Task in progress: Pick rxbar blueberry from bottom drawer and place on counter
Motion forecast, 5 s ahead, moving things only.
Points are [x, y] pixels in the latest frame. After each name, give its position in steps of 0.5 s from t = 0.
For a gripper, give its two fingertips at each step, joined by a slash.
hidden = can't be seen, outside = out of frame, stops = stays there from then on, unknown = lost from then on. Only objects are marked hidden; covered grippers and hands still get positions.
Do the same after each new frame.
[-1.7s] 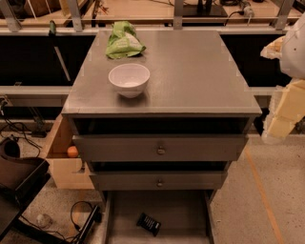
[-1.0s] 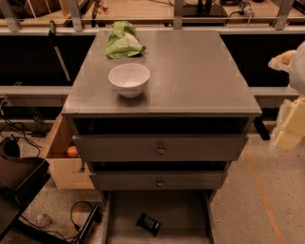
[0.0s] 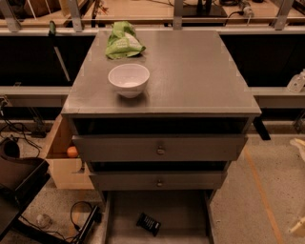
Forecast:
robot gripper: [288, 233]/[290, 141] [277, 241]/[285, 157] [257, 242]/[268, 166] [207, 242]/[222, 183] [170, 242]/[188, 192] [149, 242]/[167, 195] [144, 242]/[163, 196] [140, 242]/[159, 197] [139, 240]/[157, 195] [139, 239]/[156, 196] [142, 242]/[157, 201]

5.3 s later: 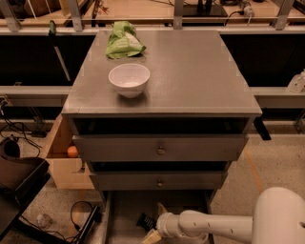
robot gripper: [143, 242]/[158, 203] [142, 241]/[157, 202] [142, 234]/[155, 200] [146, 226]/[151, 211] [146, 228]/[151, 214] [145, 233]/[152, 213] [145, 235]/[152, 214] [145, 236]/[152, 214] [146, 234]/[152, 215] stops

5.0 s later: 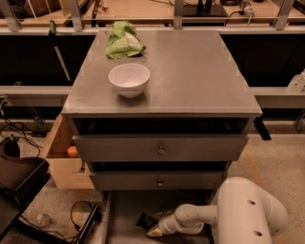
dark blue snack bar: [149, 224] [149, 224] [148, 224] [149, 225] [151, 225] [158, 222] [171, 218] [181, 209] [188, 205] [192, 194] [198, 173]
robot gripper: [147, 234]/[154, 215] [147, 235]/[154, 216] [148, 232]/[154, 217] [149, 231]/[153, 218] [150, 231]/[154, 218] [157, 229]/[162, 215] [170, 227]/[175, 211] [180, 219]/[186, 202] [185, 215]/[192, 199] [190, 205]/[198, 187] [195, 185]/[206, 166]

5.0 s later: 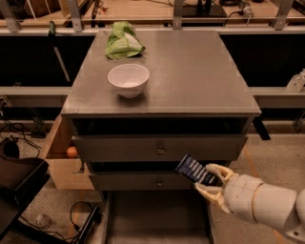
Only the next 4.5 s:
dark blue snack bar: [198, 173] [211, 134] [214, 111] [213, 96] [221, 69] [224, 57] [206, 55] [206, 55] [208, 70] [210, 85]
robot gripper: [195, 185]/[206, 166] [206, 147]/[221, 128] [208, 124]/[225, 105] [207, 107]/[224, 90] [215, 81]/[233, 64] [219, 65]/[236, 51] [203, 61]/[217, 51] [203, 61]/[217, 51] [198, 64]/[215, 52] [193, 68]/[213, 53]

